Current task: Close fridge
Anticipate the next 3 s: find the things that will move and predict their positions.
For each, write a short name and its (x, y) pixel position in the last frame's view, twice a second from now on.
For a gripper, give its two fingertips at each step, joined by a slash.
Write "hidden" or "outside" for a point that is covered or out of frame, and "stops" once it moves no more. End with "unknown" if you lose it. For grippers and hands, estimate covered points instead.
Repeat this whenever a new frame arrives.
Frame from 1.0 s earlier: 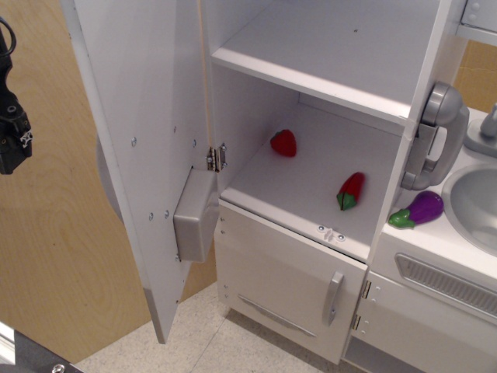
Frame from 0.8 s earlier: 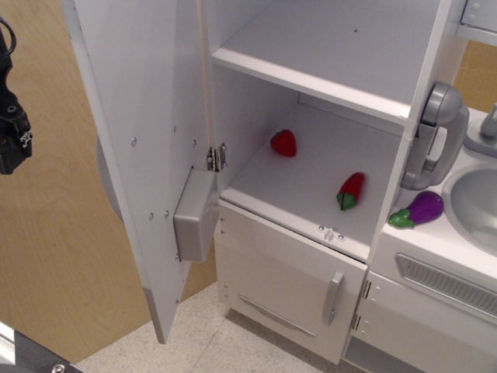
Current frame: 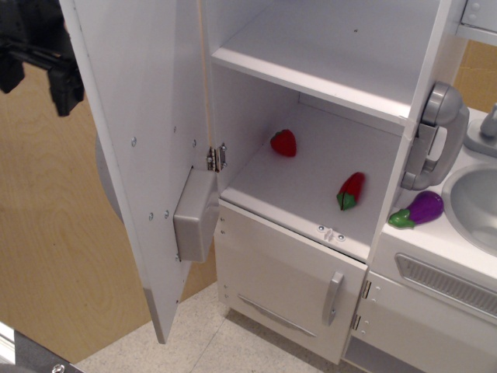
white fridge door: (148, 140) (179, 139) (241, 140) (292, 130) (308, 120) (310, 117) (314, 113)
black robot gripper: (5, 92)/(63, 116) (75, 80)/(129, 102) (137, 68)/(186, 88) (163, 56)/(213, 73) (171, 49)/(220, 64) stops

